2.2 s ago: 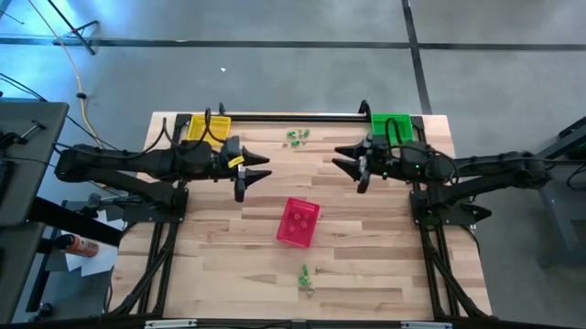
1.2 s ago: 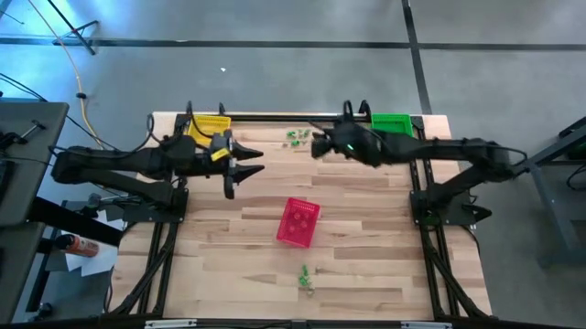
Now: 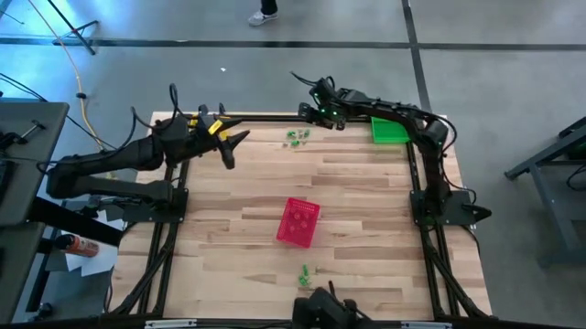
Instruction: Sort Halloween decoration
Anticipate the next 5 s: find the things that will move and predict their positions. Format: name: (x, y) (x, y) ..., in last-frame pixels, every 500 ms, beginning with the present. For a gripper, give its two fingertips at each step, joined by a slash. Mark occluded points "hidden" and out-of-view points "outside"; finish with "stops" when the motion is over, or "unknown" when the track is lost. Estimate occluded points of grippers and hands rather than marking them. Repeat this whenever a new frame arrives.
robot's left gripper: (243, 120)/(249, 130) (233, 119)/(239, 129) (231, 119)/(237, 129) (231, 119)/(237, 129) (231, 119)/(237, 129) (220, 112)/(227, 121) stops
robot's right gripper: (306, 122)/(315, 125) (303, 124)/(313, 126) (304, 127)/(314, 130) (303, 131)/(312, 133) (308, 134)/(309, 134) (312, 127)/(312, 127) (312, 120)/(312, 120) (312, 119)/(312, 119) (311, 123)/(311, 123) (320, 126)/(320, 126) (313, 123)/(313, 123)

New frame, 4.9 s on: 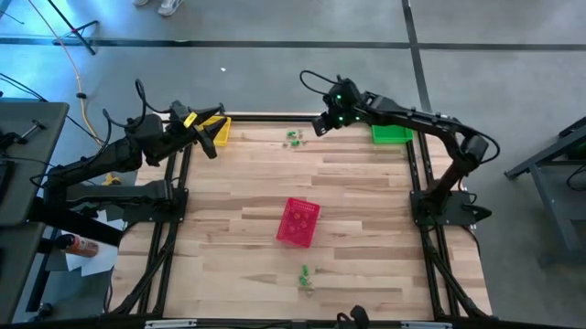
small green Halloween trinket: hidden hidden hidden hidden hidden hidden (349, 120) (300, 132) (280, 135) stops
robot's left gripper: (220, 109)/(227, 118) (221, 110)/(228, 119) (229, 114)/(235, 122) (231, 110)/(237, 119) (230, 109)/(237, 117) (230, 109)/(237, 118) (243, 116)/(249, 125) (278, 136)/(280, 146) (280, 136)/(282, 146) (280, 135)/(283, 145) (279, 135)/(281, 141)
robot's right gripper: (315, 123)/(315, 123) (312, 125)/(312, 125) (334, 126)/(334, 126) (364, 137)/(364, 137) (366, 132)/(366, 132) (368, 130)/(368, 130) (347, 114)/(347, 114) (300, 129)/(300, 129) (280, 131)/(280, 131) (276, 136)/(276, 136) (276, 134)/(276, 134)

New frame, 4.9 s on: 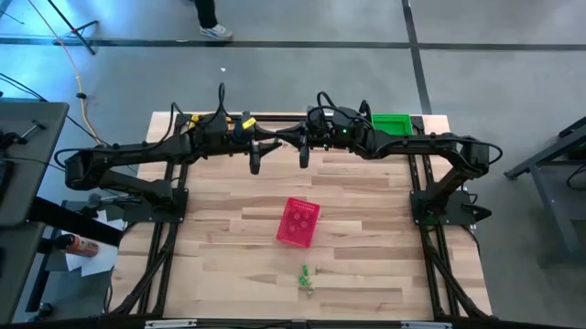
small green Halloween trinket: (277, 136) hidden hidden hidden hidden (216, 136) (216, 137) (216, 137) hidden hidden hidden
robot's left gripper: (279, 135)/(281, 143) (275, 135)/(276, 136) (227, 117)/(227, 117) (212, 123)/(212, 123) (213, 134)/(213, 134) (212, 134)/(215, 134) (208, 126)/(217, 127) (230, 88)/(237, 93) (246, 117)/(246, 128) (254, 124)/(254, 134) (254, 123)/(255, 130)
robot's right gripper: (276, 134)/(276, 134) (279, 133)/(280, 129) (307, 121)/(313, 112) (310, 115)/(317, 106) (313, 121)/(320, 112) (313, 122)/(320, 113) (312, 119)/(319, 111) (304, 116)/(309, 107) (301, 134)/(300, 123) (298, 141)/(298, 130) (306, 204)/(304, 194)

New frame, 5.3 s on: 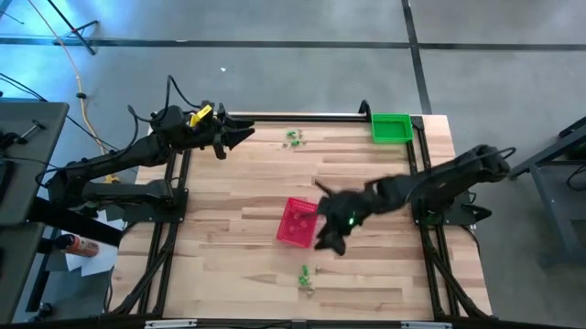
small green Halloween trinket: (305, 270) hidden hidden hidden hidden hidden hidden hidden (329, 196) (319, 179) (301, 166)
robot's left gripper: (254, 123)/(255, 130) (254, 122)/(255, 129) (254, 123)/(255, 129) (254, 123)/(255, 129) (254, 123)/(255, 129) (254, 123)/(255, 129) (254, 123)/(255, 129) (254, 123)/(255, 129) (254, 121)/(254, 127) (255, 124)/(255, 132) (260, 137)/(260, 150)
robot's right gripper: (315, 249)/(317, 240) (300, 270)/(311, 262) (299, 275)/(311, 269) (301, 269)/(308, 266) (303, 268)/(306, 267) (306, 271)/(306, 271) (305, 263)/(305, 263) (315, 237)/(315, 237) (329, 214)/(329, 214) (324, 177)/(324, 177) (296, 163)/(296, 163)

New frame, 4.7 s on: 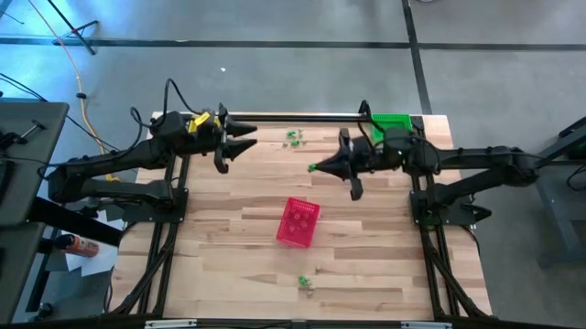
small green Halloween trinket: (312, 168) (294, 165) (285, 163) (285, 163) (286, 162) (281, 156) (275, 149) hidden hidden hidden hidden
robot's left gripper: (257, 130)/(257, 141) (266, 144)/(265, 158) (281, 159)/(279, 172) (291, 159)/(289, 172) (290, 163)/(290, 164) (289, 162)/(289, 162) (269, 146)/(269, 146) (238, 146)/(238, 147) (227, 114)/(227, 115) (212, 122)/(212, 122) (214, 132)/(215, 132)
robot's right gripper: (314, 167)/(314, 167) (290, 162)/(290, 162) (288, 161)/(288, 161) (288, 162)/(288, 162) (288, 163)/(288, 163) (290, 159)/(290, 155) (321, 142)/(324, 127) (347, 128)/(353, 114) (346, 128)/(352, 114) (340, 133)/(348, 120) (334, 137)/(342, 125)

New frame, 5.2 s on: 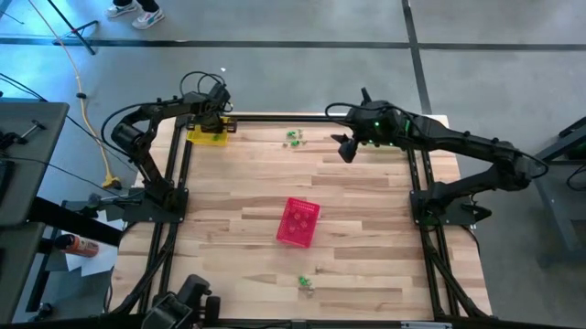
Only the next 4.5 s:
robot's left gripper: (214, 132)/(216, 132) (213, 125)/(221, 126) (221, 88)/(229, 88) (260, 111)/(263, 117) (268, 136)/(268, 145) (268, 135)/(269, 144) (268, 127)/(267, 136) (266, 123)/(265, 132) stops
robot's right gripper: (331, 135)/(339, 123) (331, 134)/(338, 122) (326, 128)/(333, 116) (320, 133)/(323, 120) (319, 136)/(322, 124) (320, 139)/(323, 126) (303, 140)/(308, 130) (300, 144)/(300, 132) (301, 148)/(299, 139) (297, 143)/(296, 137)

